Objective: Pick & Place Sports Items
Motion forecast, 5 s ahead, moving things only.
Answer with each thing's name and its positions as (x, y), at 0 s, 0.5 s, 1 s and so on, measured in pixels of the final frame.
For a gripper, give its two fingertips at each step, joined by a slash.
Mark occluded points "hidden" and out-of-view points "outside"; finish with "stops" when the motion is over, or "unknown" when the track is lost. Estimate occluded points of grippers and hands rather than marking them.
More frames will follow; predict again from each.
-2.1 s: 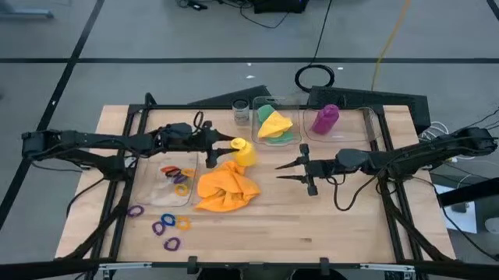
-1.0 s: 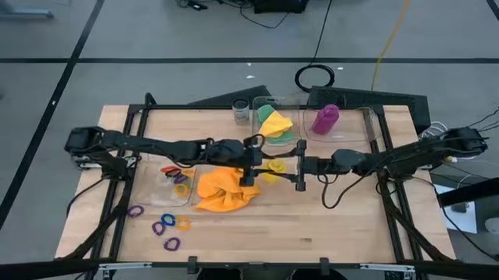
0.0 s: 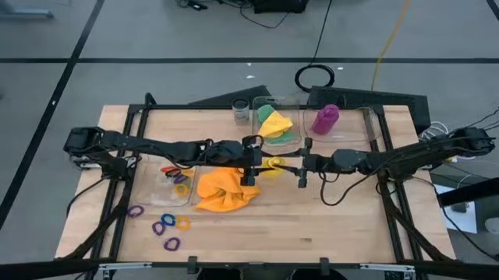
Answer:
yellow bottle: (272, 166) (272, 166) (274, 165) (285, 159) (297, 153) (312, 146) (328, 138) (345, 129) (350, 127) stops
right gripper: (274, 156)/(272, 165) (274, 158)/(272, 164) (276, 157)/(275, 162) (289, 151)/(287, 155) (301, 144)/(298, 149) (318, 136)/(314, 141) (337, 128)/(332, 131) (356, 119)/(349, 122) (362, 116)/(355, 118) (360, 117)/(353, 119) (362, 117)/(350, 120)

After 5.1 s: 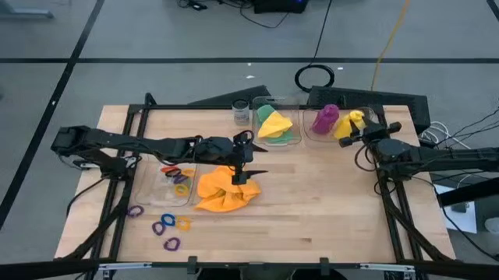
left gripper: (269, 151)/(268, 171) (269, 151)/(268, 171) (271, 152)/(270, 173) (283, 160)/(278, 181) (289, 169)/(284, 189) (264, 177)/(258, 198) (256, 195)/(248, 215) (244, 194)/(240, 215) (198, 205)/(200, 226) (169, 219)/(174, 239) (160, 207)/(169, 224)
right gripper: (363, 117)/(349, 120) (350, 116)/(338, 122) (348, 118)/(338, 125) (347, 118)/(338, 125) (347, 118)/(338, 125) (347, 118)/(338, 125) (347, 118)/(337, 125) (346, 119)/(337, 125) (324, 143)/(324, 155) (292, 168)/(292, 180) (283, 179)/(283, 191)

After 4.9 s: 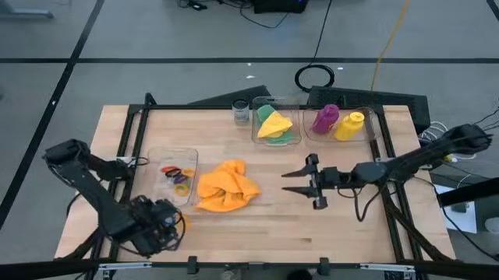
clear plastic tray with hair ties: (167, 177) (172, 165) stops
left gripper: (160, 208)/(168, 225) (162, 206)/(173, 220) (160, 212)/(170, 226) (161, 213)/(170, 227) (163, 214)/(171, 225) (165, 218)/(169, 223) (164, 209)/(167, 213) (176, 173)/(179, 177) (176, 163)/(179, 167) (173, 159)/(179, 170) (175, 159)/(182, 174)
right gripper: (281, 176)/(281, 188) (287, 191)/(289, 203) (291, 199)/(294, 212) stops

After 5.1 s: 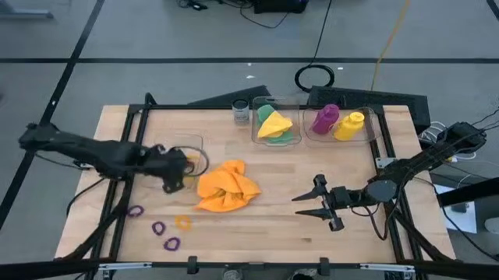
left gripper: (176, 159)/(182, 175) (185, 219)/(181, 236) (172, 226)/(173, 243) (174, 220)/(180, 236) (173, 218)/(181, 232) (173, 218)/(181, 231) (175, 219)/(181, 230) (177, 221)/(179, 225) (173, 209)/(175, 213) (175, 186)/(177, 189) (170, 172)/(172, 175)

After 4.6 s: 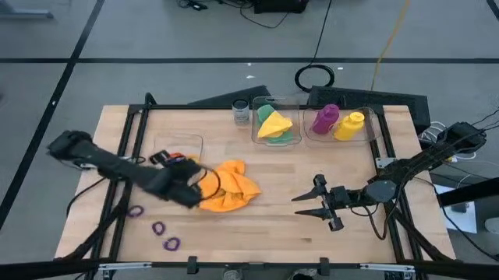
left gripper: (175, 180)/(178, 184) (168, 170)/(171, 173) (166, 167)/(173, 177) (175, 170)/(179, 187) (190, 190)/(186, 203) (187, 218)/(181, 230) (184, 239)/(174, 251) (180, 238)/(164, 251) stops

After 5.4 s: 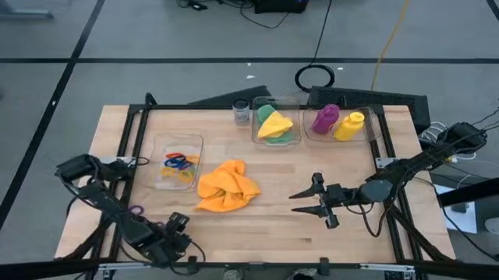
left gripper: (177, 238)/(166, 249) (173, 241)/(169, 245) (169, 217)/(168, 221) (167, 190)/(169, 194) (175, 170)/(177, 174) (177, 164)/(179, 168) (176, 162)/(181, 175) (165, 188)/(171, 204) (157, 207)/(164, 222) (155, 213)/(163, 228) (154, 220)/(162, 233)

